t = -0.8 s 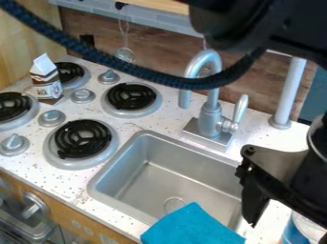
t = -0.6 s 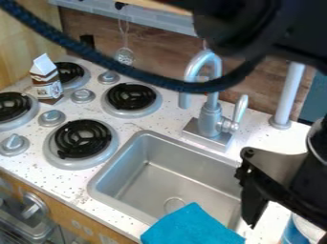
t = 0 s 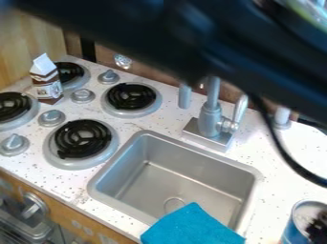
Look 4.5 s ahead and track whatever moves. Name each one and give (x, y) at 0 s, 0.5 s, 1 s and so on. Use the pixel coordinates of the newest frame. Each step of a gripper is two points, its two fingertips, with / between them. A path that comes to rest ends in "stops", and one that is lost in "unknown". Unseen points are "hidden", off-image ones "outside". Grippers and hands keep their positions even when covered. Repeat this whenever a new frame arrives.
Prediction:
blue-labelled tin can: (306, 235) (306, 235) (306, 235) (305, 234) (302, 224) (299, 210) (305, 200) (302, 188) (299, 183) (297, 178)
black robot gripper: (319, 242)/(325, 242) outside outside outside (291, 242)/(325, 242) (281, 242)/(324, 242) (291, 233)/(325, 242) (288, 219)/(325, 230) (284, 213)/(322, 224) (279, 208)/(317, 218)

